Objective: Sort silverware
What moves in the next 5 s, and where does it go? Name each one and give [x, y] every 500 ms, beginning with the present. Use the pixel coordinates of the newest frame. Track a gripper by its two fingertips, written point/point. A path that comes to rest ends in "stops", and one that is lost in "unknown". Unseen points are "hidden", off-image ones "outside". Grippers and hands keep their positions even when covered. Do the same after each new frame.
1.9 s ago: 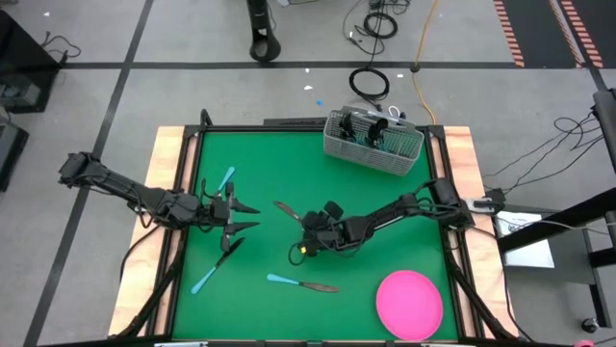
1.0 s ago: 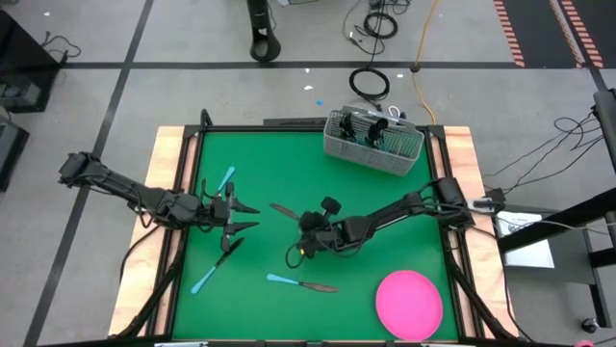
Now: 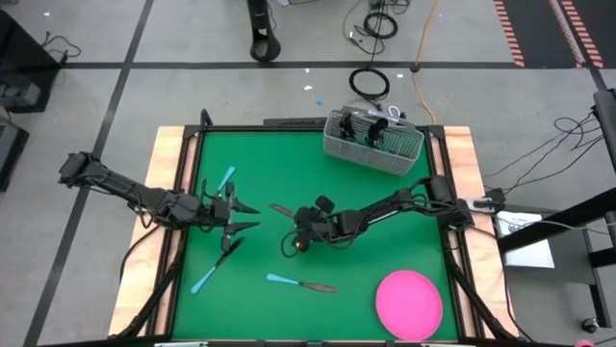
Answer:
robot's left gripper: [260, 213]/[260, 223] [261, 213]/[260, 224] [261, 213]/[260, 224] [261, 213]/[260, 224] [269, 200]/[271, 208] [276, 202]/[278, 209] [286, 205]/[287, 213] [289, 211]/[290, 219] [296, 213]/[295, 222] [300, 214]/[298, 224] [294, 211]/[290, 220]
robot's right gripper: [296, 222]/[300, 215] [301, 225]/[301, 225] [300, 222]/[300, 222] [298, 217]/[298, 217] [314, 225]/[314, 225] [315, 238]/[315, 238] [326, 240]/[326, 240] [328, 240]/[328, 240] [333, 244]/[333, 244] stops

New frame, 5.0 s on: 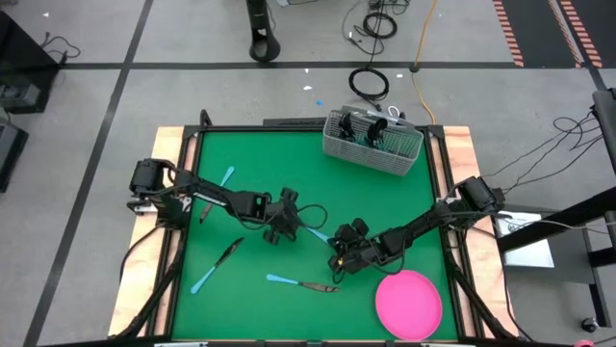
blue-handled knife: [303, 226] [303, 226] [299, 230] [298, 231] [298, 231] [298, 231] [300, 232] [302, 232] [303, 232] [299, 235] [298, 238]
robot's left gripper: [294, 211]/[290, 220] [275, 203]/[275, 212] [264, 205]/[269, 207] [261, 217]/[266, 218] [261, 221]/[266, 223] [261, 222]/[267, 223] [269, 219]/[274, 220] [275, 214]/[278, 217] [280, 215]/[281, 217] [276, 223]/[277, 225] [271, 225]/[273, 228]

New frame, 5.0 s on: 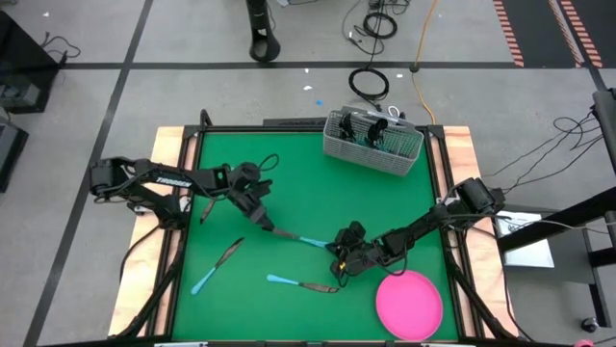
robot's left gripper: [271, 225]/[273, 228] [261, 227]/[265, 230] [256, 233]/[260, 236] [259, 234]/[264, 237] [263, 236]/[267, 238] [265, 239]/[269, 241] [266, 242]/[268, 245] [268, 243]/[270, 245] stops

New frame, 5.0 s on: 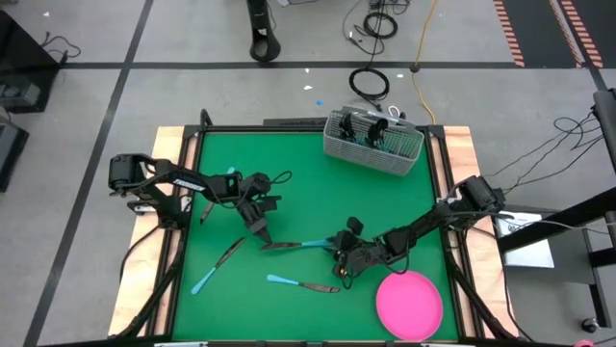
blue-handled knife: [298, 244] [298, 244] [298, 244] [299, 244] [307, 237] [326, 219] [364, 174] [398, 143] [400, 133] [405, 135] [409, 138]
robot's left gripper: [270, 244]/[270, 244] [271, 244]/[271, 244] [272, 243]/[272, 243] [272, 243]/[272, 243] [273, 237]/[274, 239] [273, 217]/[273, 219] [277, 195]/[276, 203] [267, 195]/[264, 204] [265, 200]/[261, 209] [263, 202]/[258, 211] [262, 203]/[256, 212]
robot's right gripper: [323, 248]/[326, 241] [307, 247]/[309, 233] [300, 251]/[301, 237] [301, 245]/[301, 243] [304, 246]/[304, 245] [326, 223]/[326, 223] [361, 177]/[361, 176] [390, 138]/[391, 138] [400, 134]/[401, 133] [401, 136]/[403, 135] [398, 139]/[404, 136]

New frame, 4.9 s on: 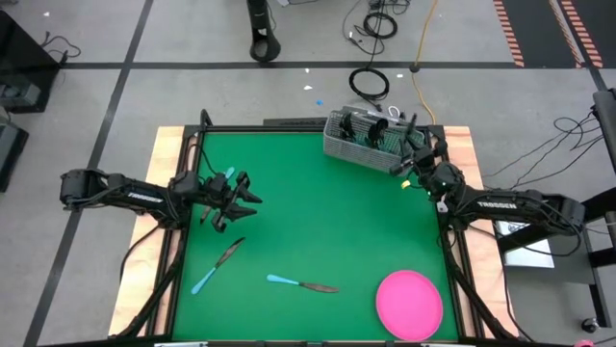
blue-handled knife: [218, 195] [218, 195] [218, 195] [218, 195] [218, 195] [218, 195] [218, 195] [218, 195] [218, 195] [222, 195] [233, 194]
robot's left gripper: [262, 203]/[257, 213] [261, 204]/[255, 214] [261, 205]/[256, 214] [268, 208]/[264, 217] [273, 232]/[271, 242] [241, 220]/[245, 229] [216, 189]/[224, 195] [216, 190]/[223, 195] [218, 190]/[224, 195] [221, 192]/[221, 192] [242, 191]/[242, 191]
robot's right gripper: [399, 139]/[404, 136] [395, 138]/[402, 134] [369, 149]/[373, 144] [336, 191]/[338, 184] [314, 237]/[314, 230] [292, 267]/[292, 259] [295, 269]/[294, 261] [299, 266]/[298, 258] stops

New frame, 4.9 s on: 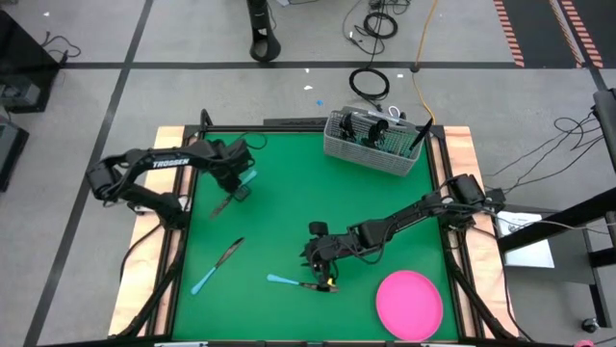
blue-handled knife: [233, 194] [234, 194] [234, 195] [234, 195] [235, 195] [247, 198] [283, 209] [295, 211] [295, 214] stops
robot's left gripper: [234, 191]/[234, 191] [239, 187]/[240, 187] [232, 186]/[234, 189] [232, 187]/[237, 193] [235, 195]/[237, 197] [246, 197]/[247, 199] [285, 206]/[285, 208] [297, 209]/[297, 211] [298, 209]/[298, 211] [295, 212]/[296, 214] [295, 214]/[296, 216]
robot's right gripper: [301, 265]/[300, 258] [303, 261]/[302, 254] [304, 262]/[303, 254] [305, 262]/[304, 254] [306, 262]/[305, 254] [316, 256]/[316, 249] [327, 248]/[327, 240] [329, 234]/[329, 226] [320, 225]/[319, 216] [308, 220]/[306, 210] [307, 216]/[305, 207]

